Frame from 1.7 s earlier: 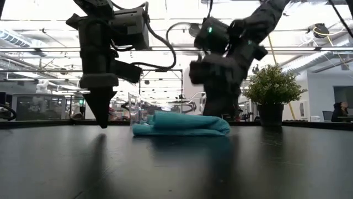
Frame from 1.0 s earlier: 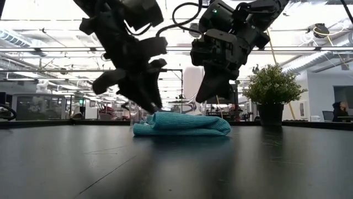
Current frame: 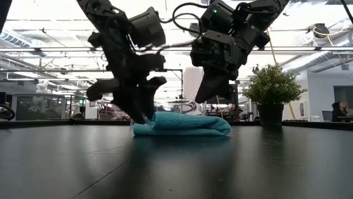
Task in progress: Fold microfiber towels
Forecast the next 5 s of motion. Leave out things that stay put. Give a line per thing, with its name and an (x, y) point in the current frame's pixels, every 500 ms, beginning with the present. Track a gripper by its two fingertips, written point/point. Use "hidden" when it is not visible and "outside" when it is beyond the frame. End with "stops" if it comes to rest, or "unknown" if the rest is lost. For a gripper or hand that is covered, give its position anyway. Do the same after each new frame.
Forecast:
teal microfiber towel: (183, 125) (181, 125) (180, 125) (180, 125) (180, 125) (180, 125) (180, 125) (180, 125) (179, 124) (176, 120) (172, 113)
robot's left gripper: (153, 123)/(144, 126) (152, 124)/(144, 129) (144, 116)/(137, 122) (135, 100)/(132, 103) (111, 61)/(110, 61) (94, 43)/(96, 43) (95, 44)/(96, 45) (95, 45)/(96, 45) (95, 45)/(96, 46) (95, 45)/(96, 46) (98, 44)/(100, 44)
robot's right gripper: (198, 102)/(198, 102) (198, 101)/(198, 101) (198, 102)/(198, 102) (210, 98)/(210, 98) (189, 75)/(187, 79) (172, 97)/(169, 101) (174, 102)/(170, 105) (175, 124)/(172, 124) (173, 123)/(172, 123) (168, 116)/(168, 116) (165, 96)/(165, 96)

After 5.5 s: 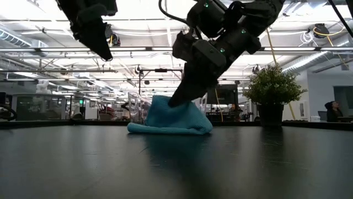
teal microfiber towel: (172, 118) (169, 121) (169, 121) (172, 122) (175, 123) (176, 124) (176, 126) (177, 127) stops
robot's left gripper: (109, 59)/(111, 58) (109, 60)/(111, 59) (135, 70)/(139, 68) (165, 98)/(169, 97) (157, 135)/(161, 137) (158, 136)/(161, 138) (157, 137)/(161, 139) (158, 137)/(162, 139) (158, 137)/(162, 139) (159, 135)/(163, 136) (158, 81)/(162, 79)
robot's right gripper: (171, 105)/(171, 106) (166, 99)/(167, 103) (190, 112)/(192, 114) (195, 118)/(198, 120) (201, 126)/(203, 128) (211, 99)/(212, 104) (191, 120)/(191, 120) (219, 132)/(219, 132) (201, 103)/(201, 103) (212, 127)/(212, 127) (227, 131)/(227, 131)

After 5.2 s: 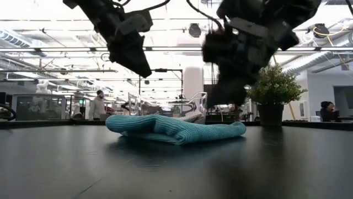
teal microfiber towel: (174, 129) (174, 129) (174, 129) (190, 127) (195, 127) (190, 127) (188, 127) (185, 127) (179, 128) stops
robot's left gripper: (148, 77)/(151, 75) (138, 81)/(141, 79) (138, 80)/(142, 78) (131, 84)/(139, 80) (124, 99)/(133, 94) (128, 96)/(137, 90) (128, 96)/(136, 90) (129, 96)/(136, 90) (118, 99)/(125, 92) (116, 101)/(125, 94) (122, 127)/(138, 117)
robot's right gripper: (207, 108)/(207, 108) (185, 117)/(185, 117) (180, 135)/(180, 135) (190, 105)/(190, 105) (194, 115)/(194, 115) (198, 129)/(198, 129) (203, 113)/(203, 113) (223, 133)/(223, 133) (213, 130)/(213, 130) (206, 105)/(206, 105) (214, 96)/(214, 96)

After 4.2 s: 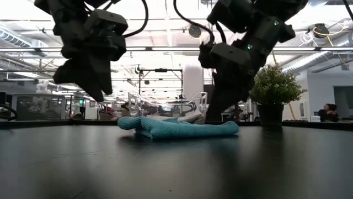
robot's left gripper: (102, 102)/(110, 95) (122, 109)/(132, 102) (127, 123)/(145, 110) (117, 123)/(135, 112) (124, 123)/(142, 110) (131, 131)/(149, 118) (147, 108)/(147, 108) (144, 110)/(146, 109) stops
robot's right gripper: (209, 119)/(209, 119) (210, 101)/(210, 101) (215, 97)/(215, 97) (214, 97)/(214, 97) (214, 97)/(214, 97) (213, 97)/(213, 97) (209, 94)/(209, 94) (195, 111)/(196, 113) (197, 123)/(199, 126) (194, 121)/(197, 125) (189, 121)/(193, 126)

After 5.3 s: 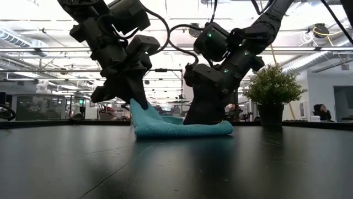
teal microfiber towel: (173, 124) (175, 123) (178, 123) (178, 123) (178, 123) (188, 125) (194, 126) (193, 126) (192, 126) (190, 127) (185, 126)
robot's left gripper: (144, 111)/(146, 109) (144, 110)/(146, 108) (144, 110)/(146, 108) (144, 110)/(146, 108) (144, 110)/(146, 109) (154, 123)/(156, 122) (153, 125)/(161, 117) (164, 102)/(171, 93) (165, 125)/(171, 119) (162, 129)/(168, 123) (169, 123)/(176, 116)
robot's right gripper: (188, 127)/(192, 132) (199, 123)/(202, 127) (203, 126)/(206, 130) (199, 123)/(202, 127) (189, 114)/(192, 119) (187, 104)/(191, 110) (193, 110)/(197, 115) (229, 110)/(233, 116) (238, 118)/(244, 123) (225, 121)/(232, 132) (221, 122)/(228, 132)

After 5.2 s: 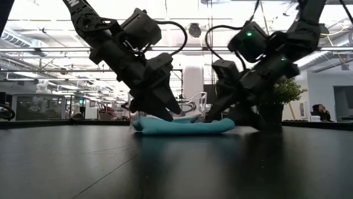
teal microfiber towel: (183, 126) (166, 126) (166, 126) (172, 124) (180, 121) (182, 122) (183, 126) (181, 124) (181, 109) (174, 66) (167, 59)
robot's left gripper: (173, 120)/(180, 112) (169, 123)/(177, 116) (167, 125)/(175, 115) (167, 78)/(170, 57) (143, 56)/(147, 43) (163, 104)/(169, 95) (159, 127)/(165, 123) (159, 127)/(165, 122) (145, 92)/(152, 83) (123, 45)/(129, 34) (116, 48)/(122, 40)
robot's right gripper: (209, 122)/(216, 132) (200, 131)/(204, 135) (203, 134)/(203, 134) (202, 114)/(202, 114) (204, 104)/(204, 104) (206, 105)/(208, 108) (206, 123)/(213, 132) (198, 130)/(200, 133) (193, 97)/(193, 97) (185, 26)/(185, 26) (167, 59)/(167, 59)

